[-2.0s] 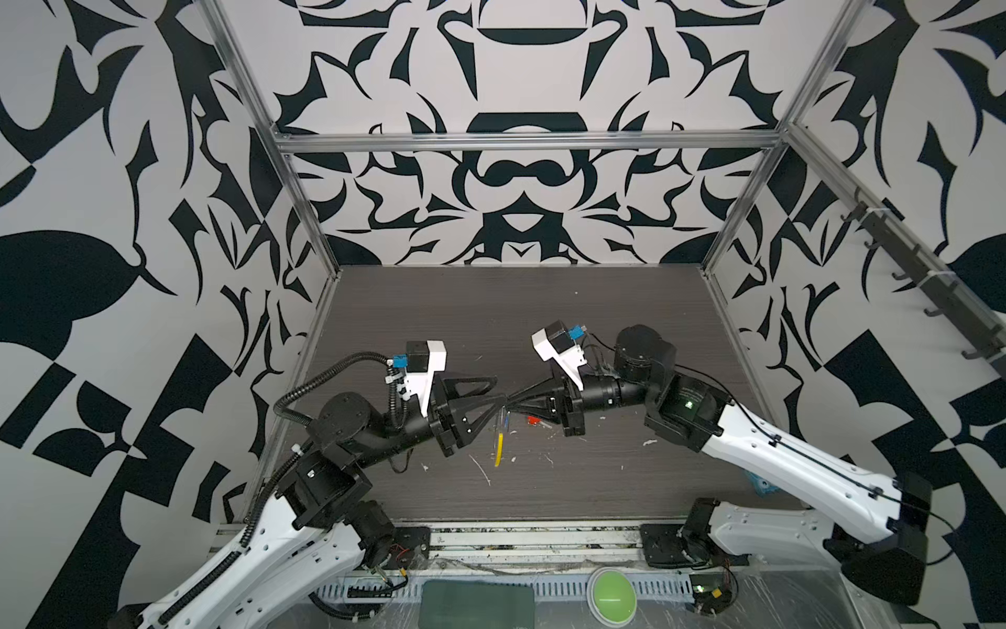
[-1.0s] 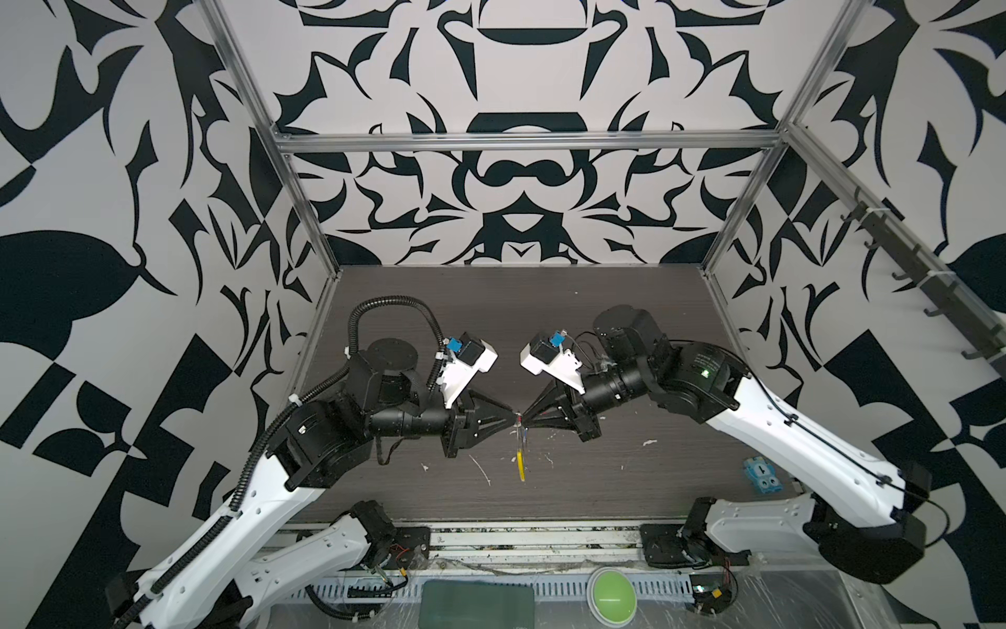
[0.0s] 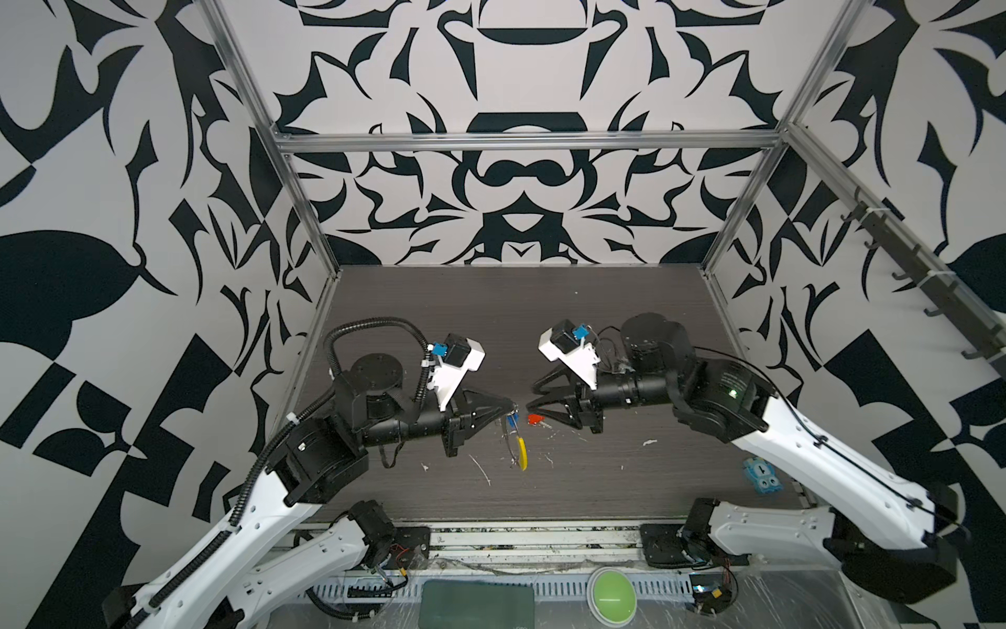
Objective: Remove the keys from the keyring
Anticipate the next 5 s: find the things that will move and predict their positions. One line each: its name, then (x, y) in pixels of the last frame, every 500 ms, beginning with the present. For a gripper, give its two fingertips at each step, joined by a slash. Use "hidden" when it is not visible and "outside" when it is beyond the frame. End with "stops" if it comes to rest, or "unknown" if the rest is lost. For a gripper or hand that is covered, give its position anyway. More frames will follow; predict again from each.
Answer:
metal keyring with yellow sleeve: (516, 440) (515, 429) (514, 420) (512, 419) (502, 424) (491, 432) (498, 427) (512, 434) (503, 431) (509, 433) (511, 436)
blue-headed key: (512, 420) (512, 408) (511, 399) (511, 398) (508, 400) (505, 405) (505, 411) stops
robot's left gripper: (511, 405)/(511, 405) (506, 382)/(506, 383) (508, 381)/(508, 382) (508, 383)/(508, 383) (506, 379)/(506, 379) (501, 381)/(501, 381) (504, 389)/(505, 389) stops
robot's right gripper: (528, 407)/(531, 390) (514, 415)/(522, 391) (505, 399)/(515, 378) (506, 392)/(510, 383) (504, 395)/(504, 393) (495, 404)/(496, 402) (505, 427)/(510, 405) (519, 395)/(520, 377) (512, 405)/(511, 395) stops

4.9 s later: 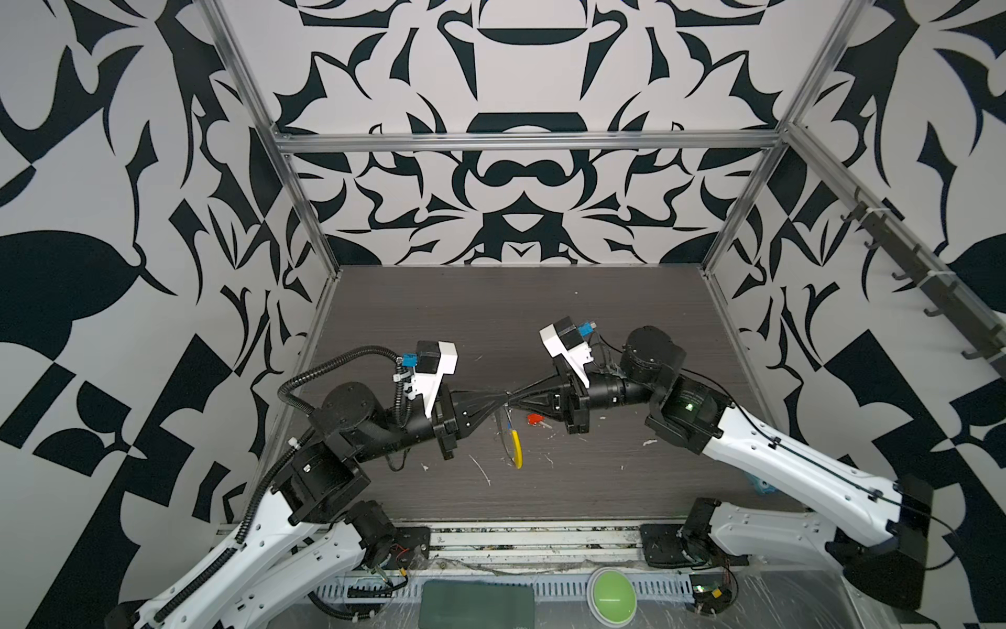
blue-headed key: (509, 417) (516, 418) (527, 429) (528, 431) (525, 412) (510, 397) (509, 395) (512, 392) (512, 396) (511, 400) (509, 404)
robot's left gripper: (508, 396)/(508, 396) (506, 394)/(511, 404) (519, 404)/(522, 411) (523, 412)/(524, 415) (516, 402)/(516, 402) (501, 384)/(501, 384) (504, 383)/(504, 383) (505, 385)/(505, 385) stops
robot's right gripper: (508, 401)/(508, 401) (516, 406)/(516, 406) (526, 414)/(526, 414) (528, 415)/(528, 415) (532, 406)/(536, 389) (518, 414)/(526, 393) (503, 403)/(513, 379) (506, 394)/(513, 377) (509, 390)/(510, 389) (502, 398)/(503, 397) (498, 405)/(499, 404)

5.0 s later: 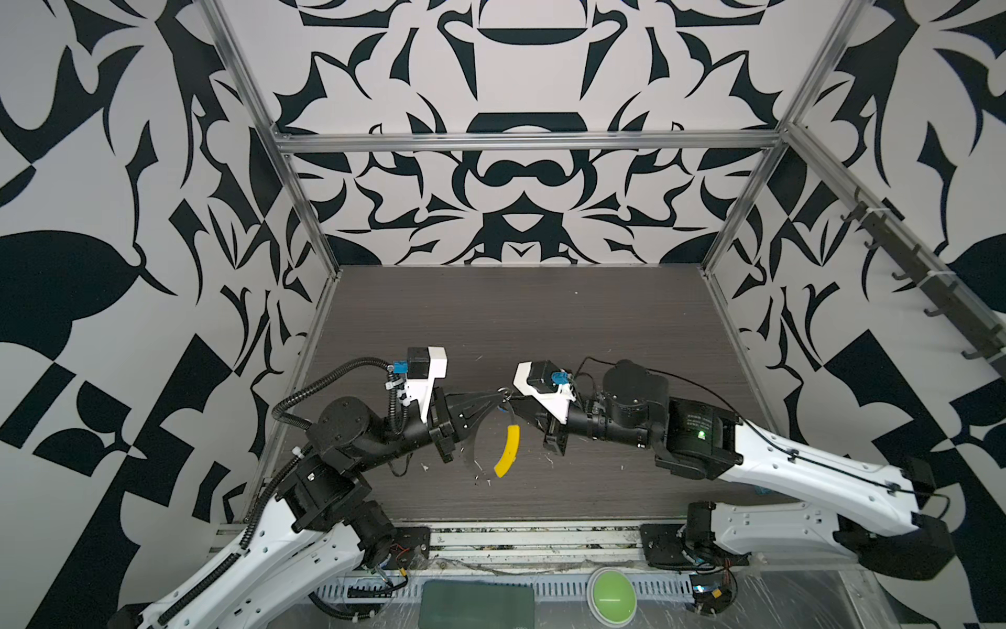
metal keyring with yellow sleeve: (492, 439) (498, 447) (508, 439) (476, 435) (477, 424) (489, 435) (511, 439) stops
robot's right gripper: (498, 406)/(498, 404) (500, 415)/(500, 414) (511, 418)/(511, 416) (498, 424)/(499, 422) (495, 421)/(495, 419) (503, 423)/(503, 421) (510, 422)/(511, 419) (534, 425)/(540, 399) (513, 410)/(512, 387) (507, 407)/(506, 395) (506, 404)/(506, 403)

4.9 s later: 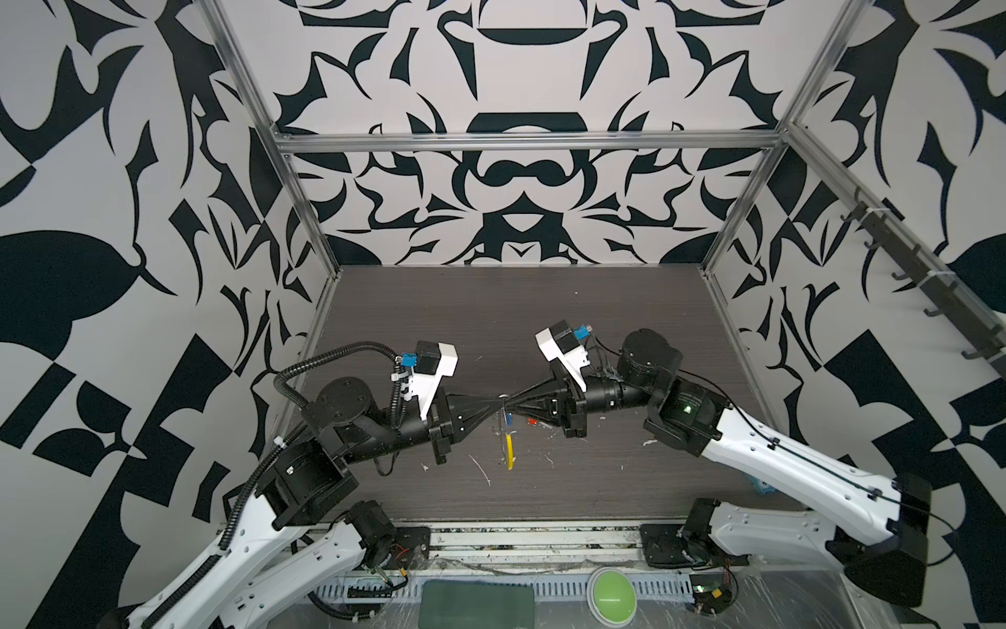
blue-headed key: (509, 420) (513, 421) (516, 428) (518, 433) (516, 436) (512, 436) (509, 439) (514, 439) (499, 439) (492, 437) (487, 435)
robot's right gripper: (506, 404)/(506, 402) (510, 408)/(510, 407) (513, 412)/(513, 411) (516, 418)/(516, 417) (517, 419)/(517, 419) (516, 421)/(515, 414) (516, 421)/(515, 414) (515, 424)/(514, 417) (514, 421)/(514, 421) (507, 420)/(507, 419) (498, 421)/(498, 421)

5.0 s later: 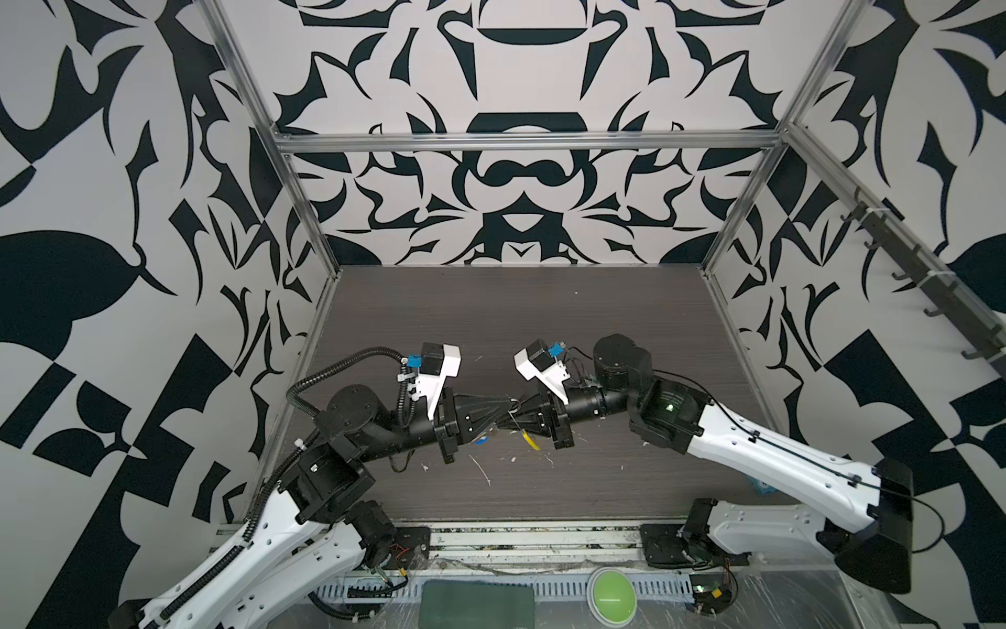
metal keyring with yellow sleeve: (520, 426) (501, 425) (487, 414) (486, 415) (479, 417) (482, 416) (483, 415) (484, 414) (488, 410) (485, 415) (483, 419)
blue-headed key: (486, 436) (504, 421) (522, 401) (571, 425) stops
robot's left gripper: (511, 402)/(511, 403) (494, 394)/(495, 394) (475, 384)/(475, 384) (473, 386)/(473, 386) (470, 386)/(470, 386) (469, 387)/(469, 387) (471, 386)/(471, 386) (473, 385)/(473, 385) (453, 379)/(486, 389) (436, 378)/(469, 388) (438, 379)/(473, 388)
robot's right gripper: (498, 421)/(498, 421) (510, 420)/(510, 419) (534, 395)/(534, 394) (579, 420)/(579, 420) (582, 421)/(595, 420) (571, 382)/(591, 379) (499, 409)/(514, 385) (484, 418)/(494, 401) (488, 405)/(489, 404) (489, 411)/(490, 410) (491, 400)/(518, 389)

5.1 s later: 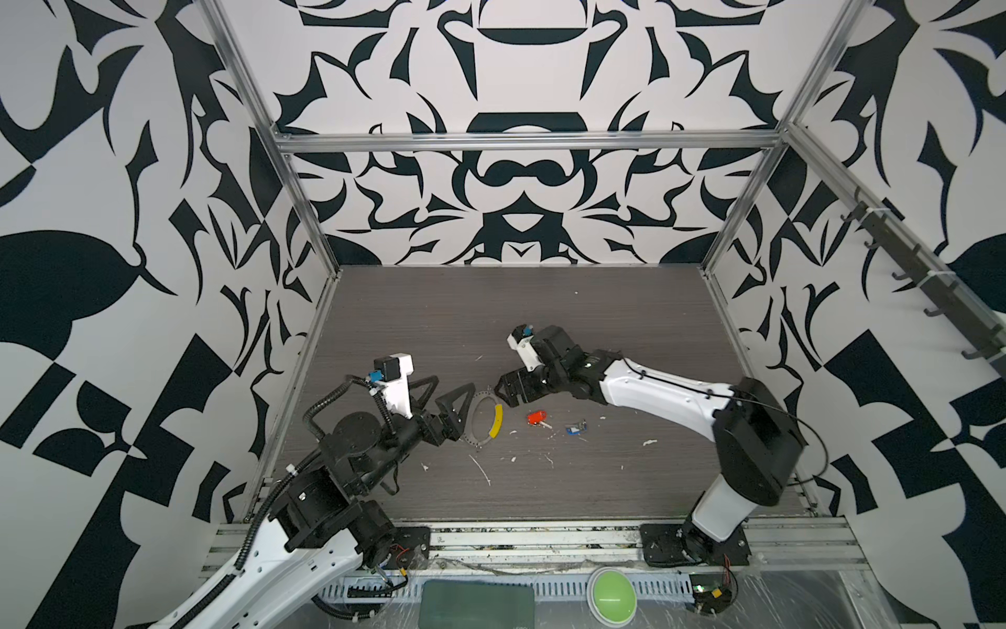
robot's left gripper: (439, 378)/(474, 386) (413, 348)/(458, 344) (348, 350)/(389, 334) (350, 369)/(389, 357) (349, 362)/(388, 349) stops
robot's right gripper: (497, 391)/(527, 379) (550, 370)/(587, 357) (593, 349)/(634, 347) (620, 344)/(665, 349) (655, 359)/(698, 366) (645, 363)/(685, 368) (645, 361)/(685, 366) (644, 361)/(684, 366) (644, 361)/(684, 365) (647, 342)/(689, 346) (636, 364)/(675, 366)

